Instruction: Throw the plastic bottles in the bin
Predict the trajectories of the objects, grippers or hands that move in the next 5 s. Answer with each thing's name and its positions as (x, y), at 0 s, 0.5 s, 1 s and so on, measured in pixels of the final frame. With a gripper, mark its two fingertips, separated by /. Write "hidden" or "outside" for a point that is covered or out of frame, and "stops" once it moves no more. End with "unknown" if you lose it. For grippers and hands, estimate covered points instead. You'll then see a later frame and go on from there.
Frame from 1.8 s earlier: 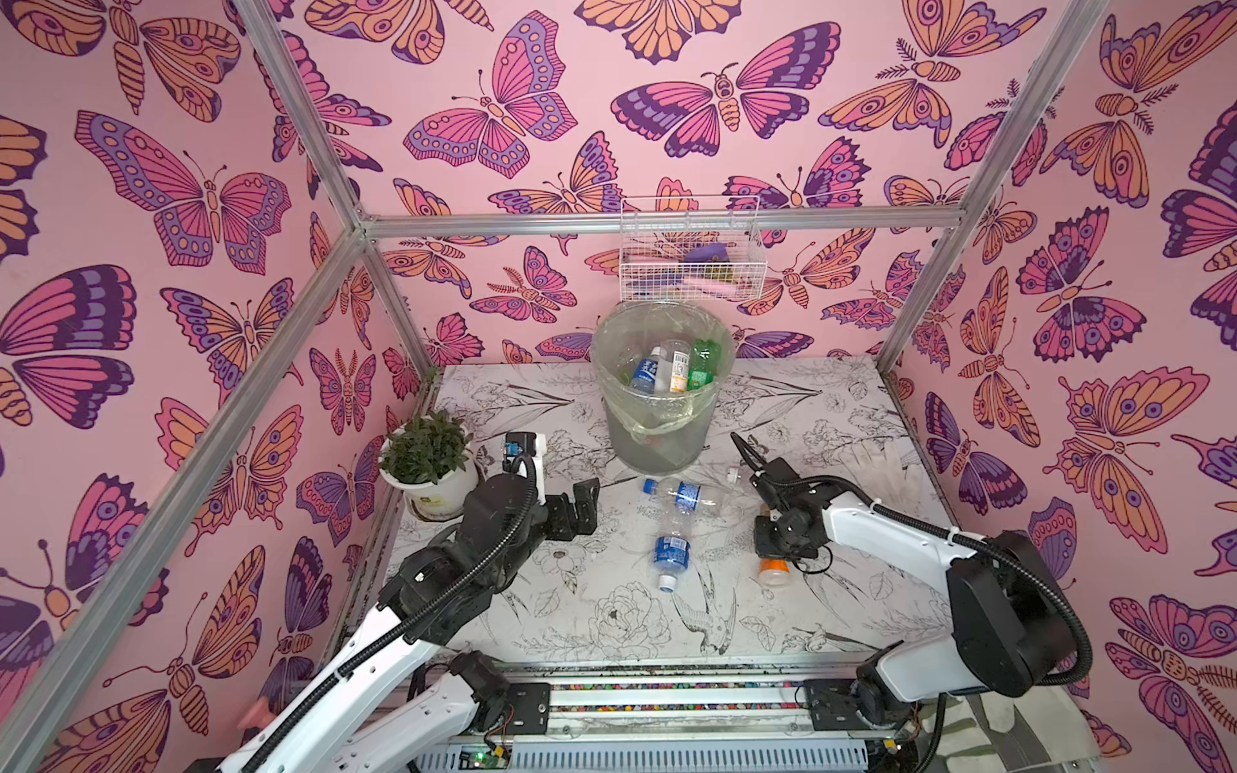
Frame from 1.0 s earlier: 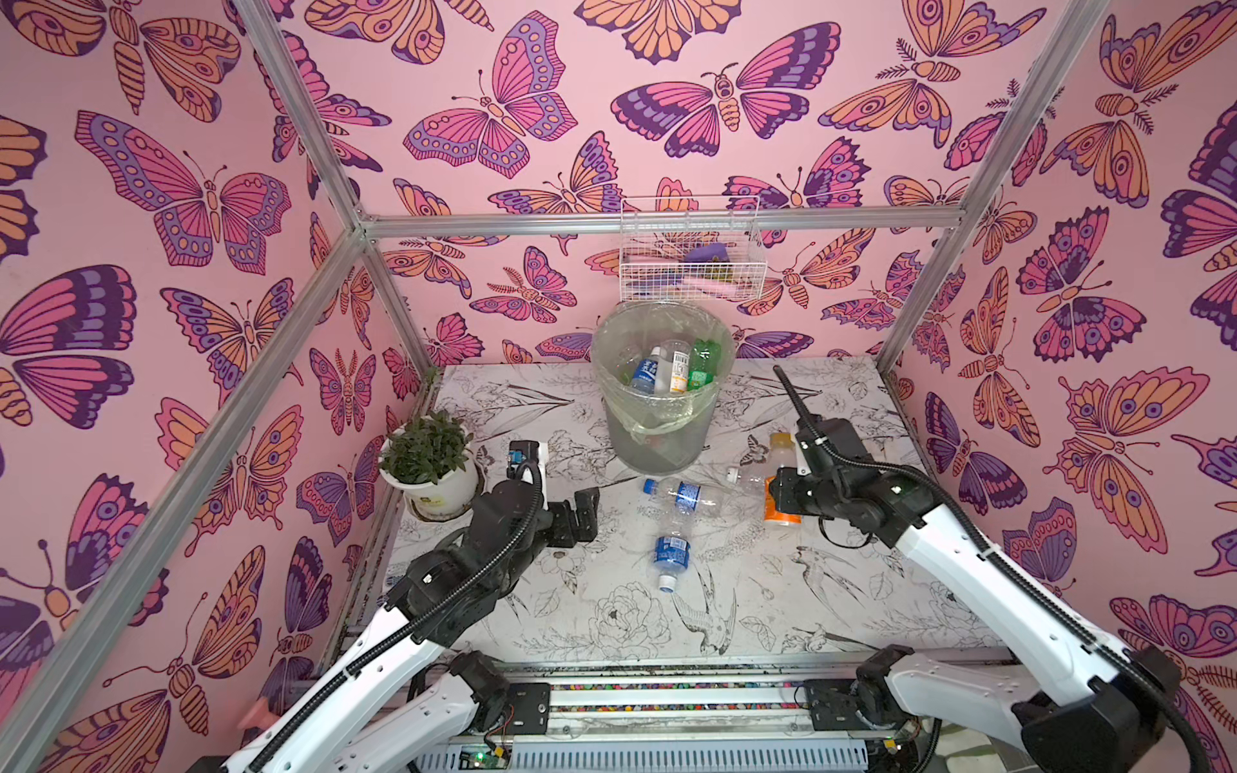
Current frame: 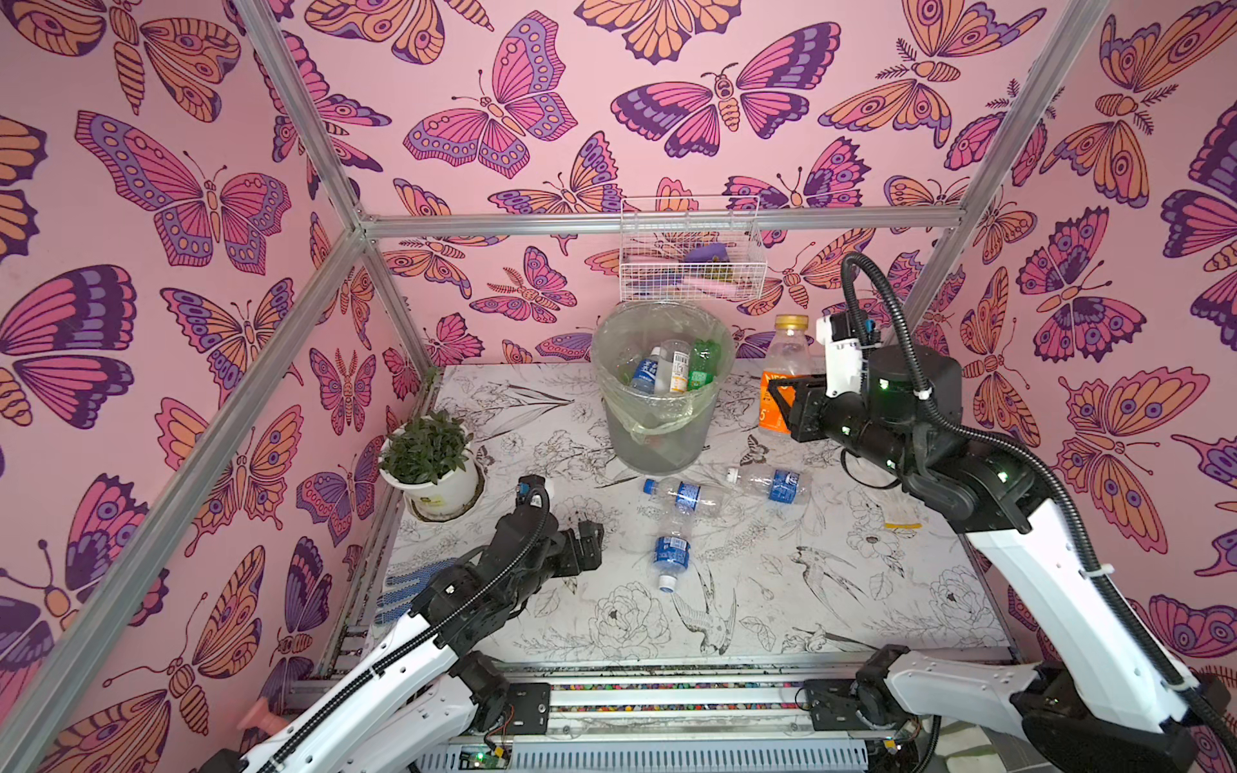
orange-label plastic bottle: (785, 377) (732, 369) (679, 362) (643, 358) (631, 360) (619, 361) stops
robot's left gripper: (552, 534)/(601, 528) (547, 535)/(596, 530) (539, 540)/(589, 535) (534, 541)/(584, 536) (535, 540)/(586, 534) (561, 544)/(612, 544) (609, 541)/(659, 548) (652, 538)/(697, 546) (662, 539)/(703, 548) (659, 537)/(691, 541) (659, 536)/(681, 540)
robot's right gripper: (770, 384)/(788, 382) (747, 340)/(765, 337) (660, 305)/(679, 303) (655, 325)/(708, 318) (669, 333)/(723, 325) (718, 346)/(776, 339) (783, 386)/(842, 390) (794, 443)/(850, 451) (792, 494)/(844, 505) (789, 504)/(839, 517) (789, 507)/(840, 520)

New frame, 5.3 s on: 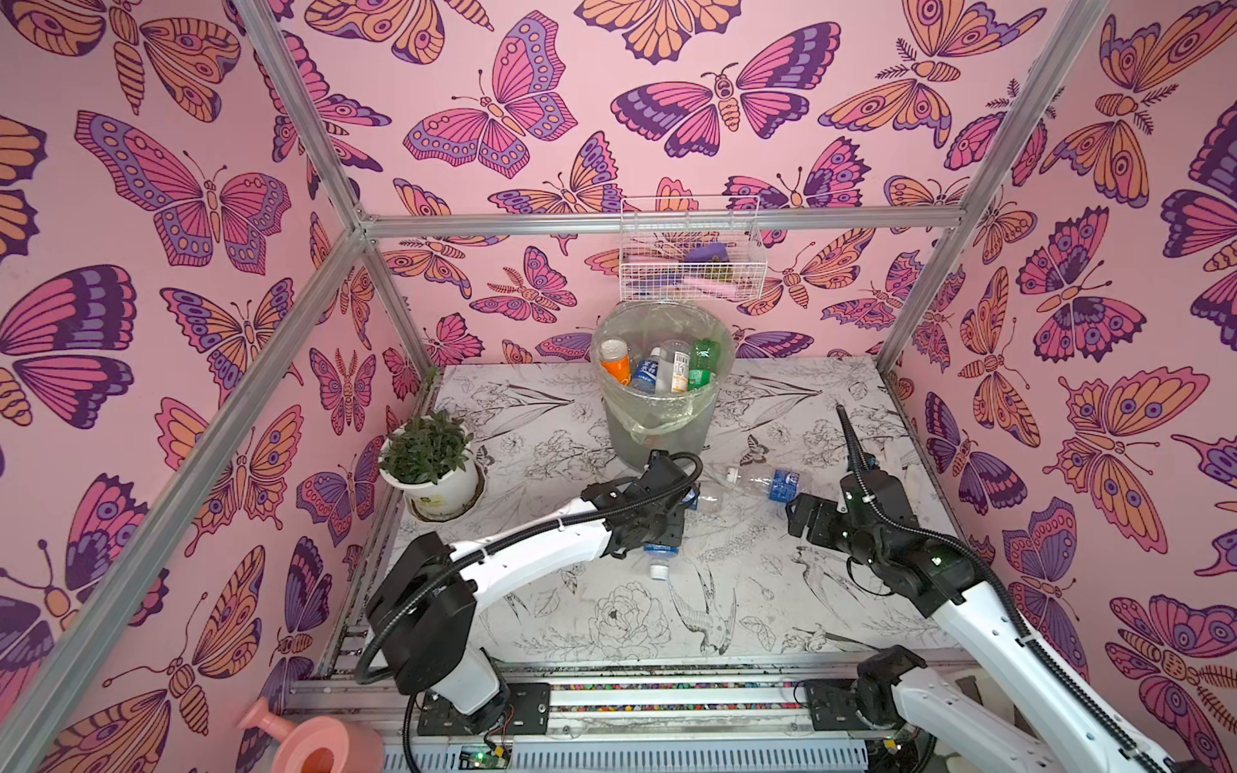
blue-label bottle with white cap: (663, 533) (680, 491) (669, 406) (653, 370) (644, 352) stops
robot's left gripper: (655, 521)/(678, 525) (682, 496)/(707, 511) (651, 399)/(682, 418) (645, 358)/(675, 374) (628, 314)/(676, 326) (610, 304)/(672, 321) (600, 330)/(662, 348) (575, 394)/(634, 408) (554, 446)/(610, 454) (537, 471)/(592, 476) (524, 497)/(578, 500)
robot's right gripper: (788, 505)/(838, 520) (788, 505)/(838, 520) (790, 505)/(839, 519) (789, 505)/(839, 519) (788, 501)/(837, 515) (787, 498)/(836, 513) (778, 501)/(826, 510) (756, 498)/(800, 492) (723, 505)/(761, 487) (697, 499)/(728, 481) (683, 512)/(713, 493)

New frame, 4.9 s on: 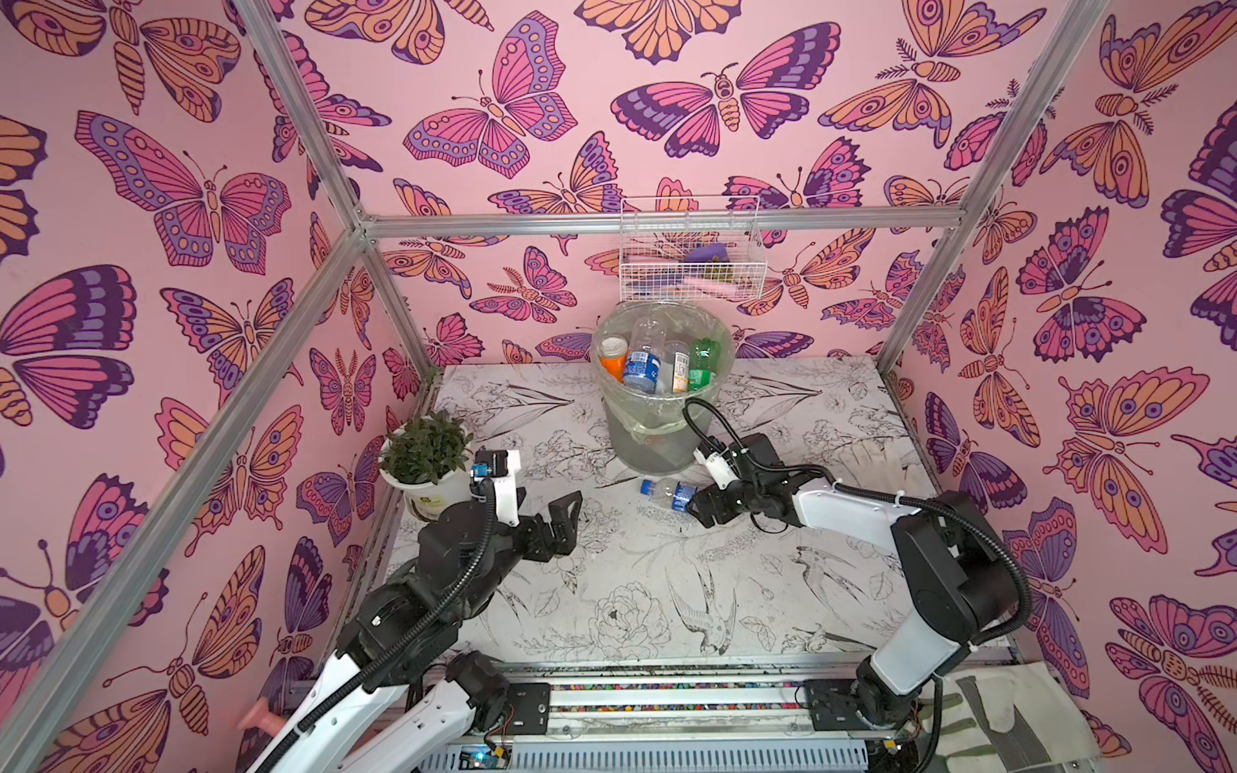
blue-label bottle with blue cap: (682, 497) (678, 502) (673, 510) (688, 499) (743, 457) (760, 414) (735, 366) (684, 351) (689, 354) (709, 352) (709, 352)
robot's right gripper: (687, 508)/(716, 490) (682, 526)/(706, 508) (689, 526)/(697, 519) (698, 522)/(712, 510) (754, 481)/(772, 471) (765, 446)/(786, 436) (745, 393)/(766, 382) (690, 354)/(735, 339) (715, 354)/(771, 336) (729, 382)/(785, 365) (778, 397)/(835, 394)

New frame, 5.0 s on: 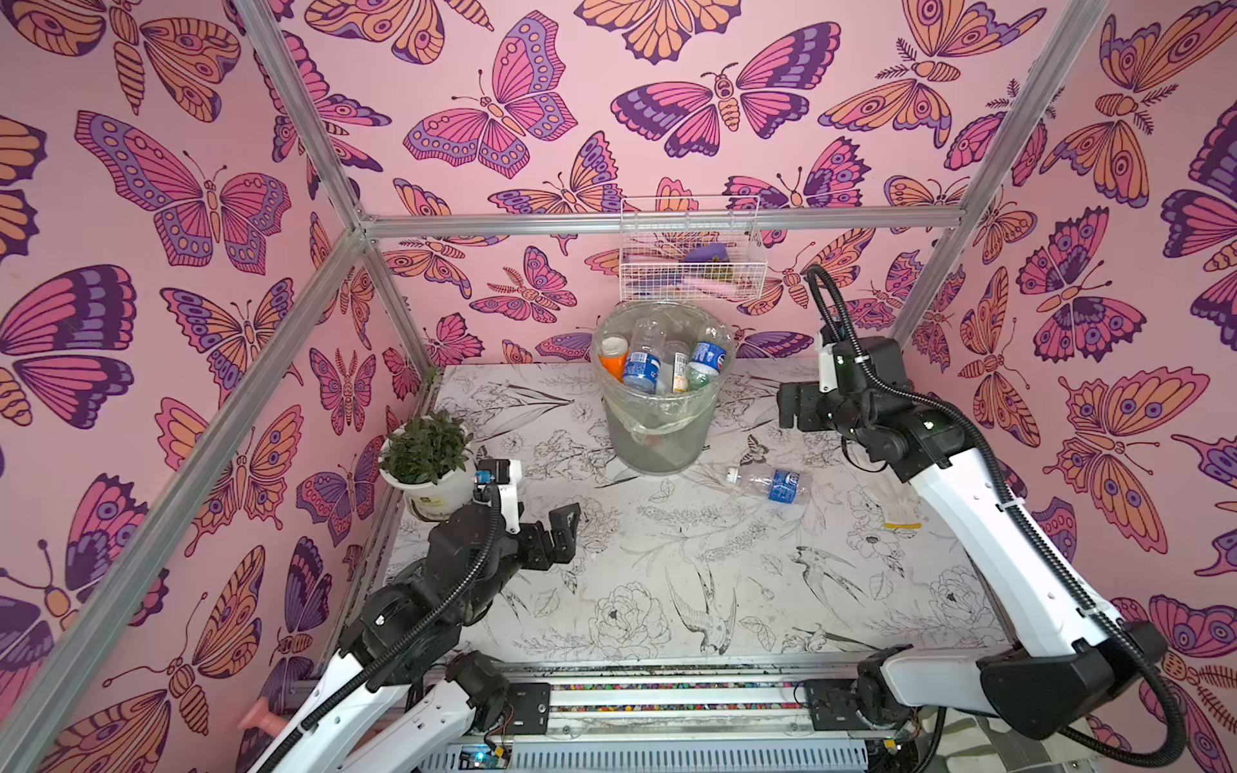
blue-label bottle with white cap: (771, 483) (771, 483) (771, 483) (771, 483) (771, 479) (778, 465) (789, 425) (789, 393) (781, 346) (741, 303) (696, 304)
robot's right gripper: (778, 397)/(835, 394) (768, 469)/(817, 457) (759, 488)/(799, 466) (755, 496)/(789, 475) (764, 491)/(776, 484) (768, 478)/(782, 472) (794, 422)/(811, 417) (782, 398)/(798, 391) (771, 368)/(786, 361) (732, 307)/(748, 306) (664, 329)/(708, 331)

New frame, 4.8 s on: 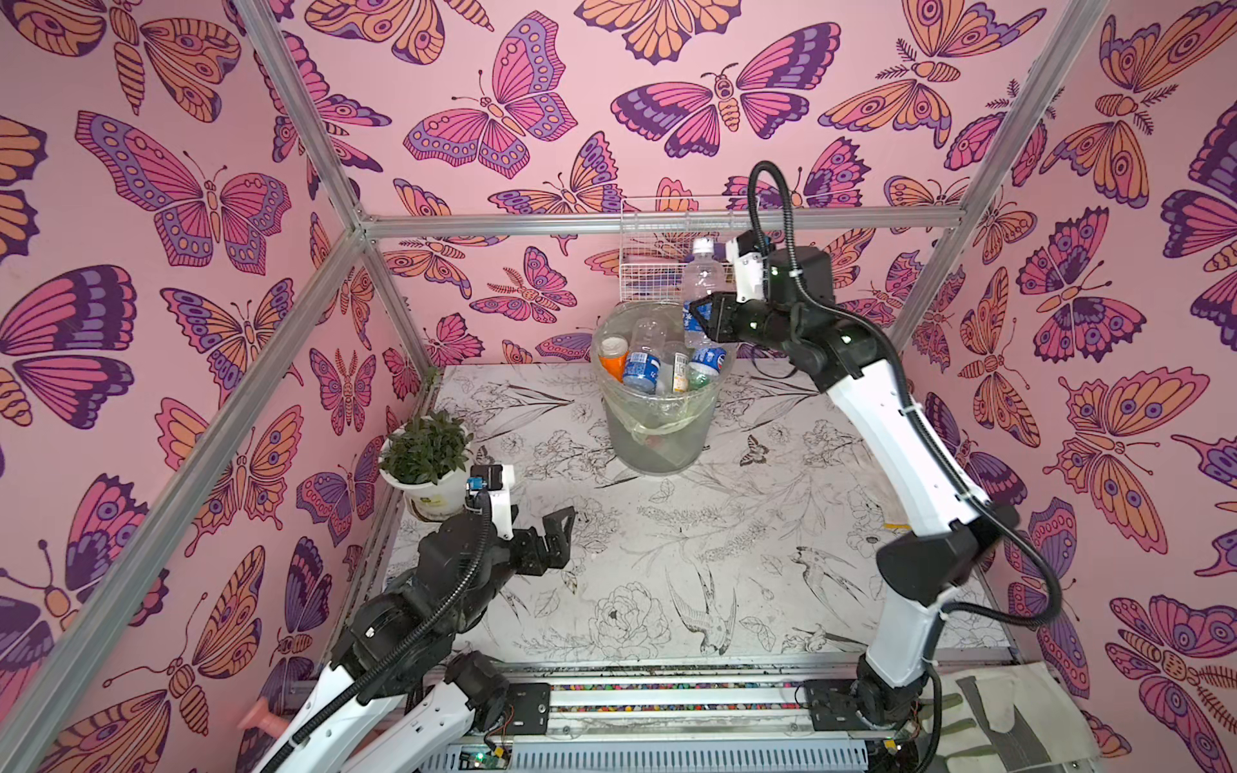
blue-label bottle with white cap: (702, 294) (689, 317) stops
robot's left gripper: (518, 508)/(573, 510) (516, 509)/(571, 511) (516, 510)/(571, 512) (515, 509)/(571, 510) (512, 501)/(570, 502) (501, 493)/(561, 493) (495, 490)/(556, 488) (492, 493)/(553, 491) (490, 503)/(548, 500) (487, 509)/(543, 506) (473, 507)/(527, 502)
robot's right gripper: (689, 307)/(704, 307) (676, 330)/(722, 330) (683, 329)/(731, 327) (712, 337)/(762, 334) (757, 362)/(814, 355) (796, 407)/(859, 402) (820, 453)/(885, 451) (827, 478)/(891, 478) (827, 510)/(888, 510) (826, 517)/(886, 518) (824, 519)/(883, 520)

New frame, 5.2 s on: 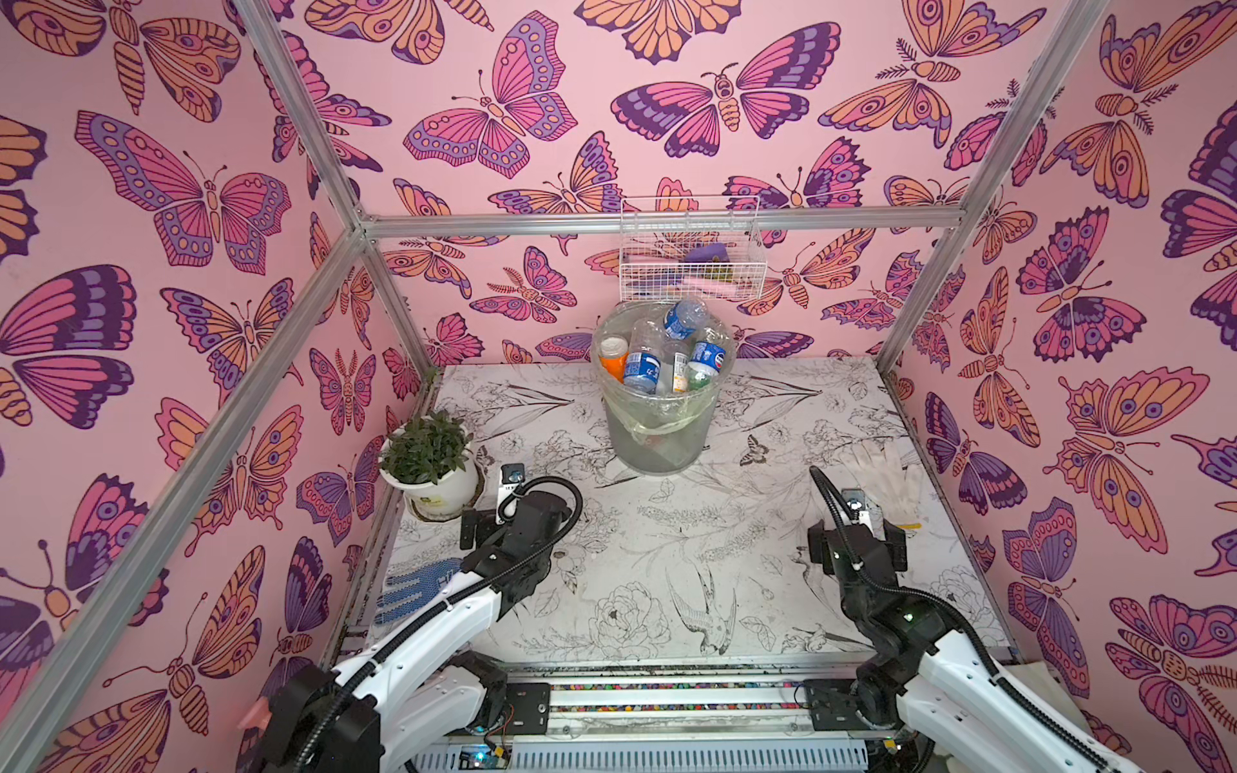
robot's left gripper: (467, 510)/(520, 505) (466, 520)/(518, 515) (453, 526)/(506, 514) (447, 531)/(500, 514) (448, 527)/(501, 509) (455, 516)/(507, 499) (461, 507)/(513, 492) (470, 498)/(520, 486) (468, 491)/(518, 477) (459, 491)/(508, 475) (452, 494)/(501, 475)
robot's right gripper: (822, 523)/(881, 523) (819, 526)/(877, 526) (819, 520)/(876, 520) (822, 514)/(880, 517) (821, 508)/(879, 512) (821, 502)/(878, 507) (822, 496)/(878, 502) (823, 490)/(879, 498) (824, 483)/(879, 492) stops

